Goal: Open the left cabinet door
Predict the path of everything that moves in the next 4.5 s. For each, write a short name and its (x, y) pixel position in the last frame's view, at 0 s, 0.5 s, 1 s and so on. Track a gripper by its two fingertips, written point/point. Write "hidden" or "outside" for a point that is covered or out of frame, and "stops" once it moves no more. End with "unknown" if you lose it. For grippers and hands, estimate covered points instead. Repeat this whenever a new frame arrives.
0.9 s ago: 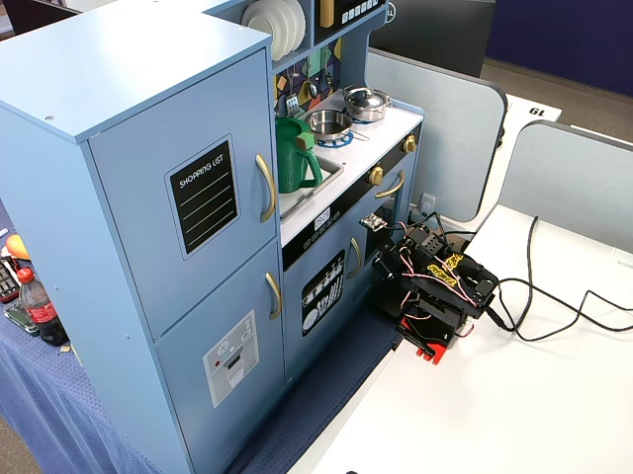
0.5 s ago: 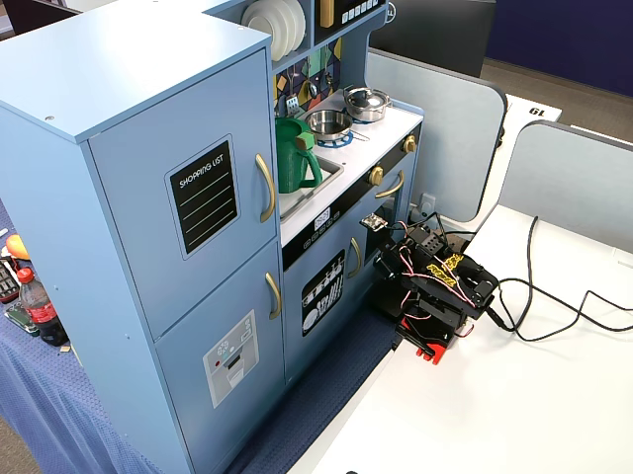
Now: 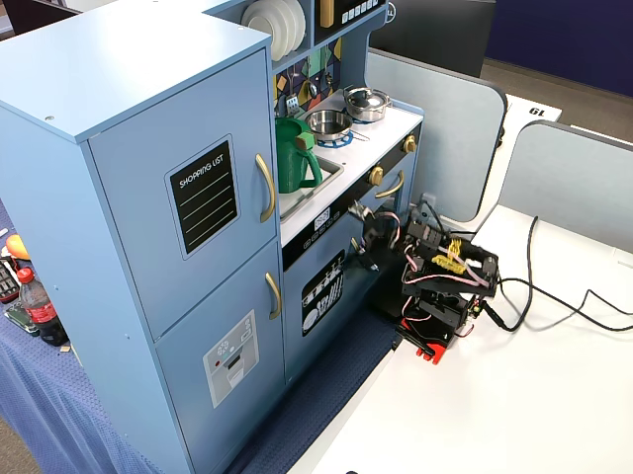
blue cabinet door with shopping list: (198, 193) (198, 193) (198, 193) (211, 199) (220, 205) (226, 212) (235, 232) stops
black robot gripper: (377, 272)/(372, 268) (293, 204)/(297, 188) (270, 211)/(271, 195) (289, 223)/(285, 204) (315, 205)/(313, 193) (318, 218)/(318, 207) (330, 246)/(329, 237) (387, 270)/(382, 266) (370, 278)/(366, 275) (370, 278)/(366, 275)

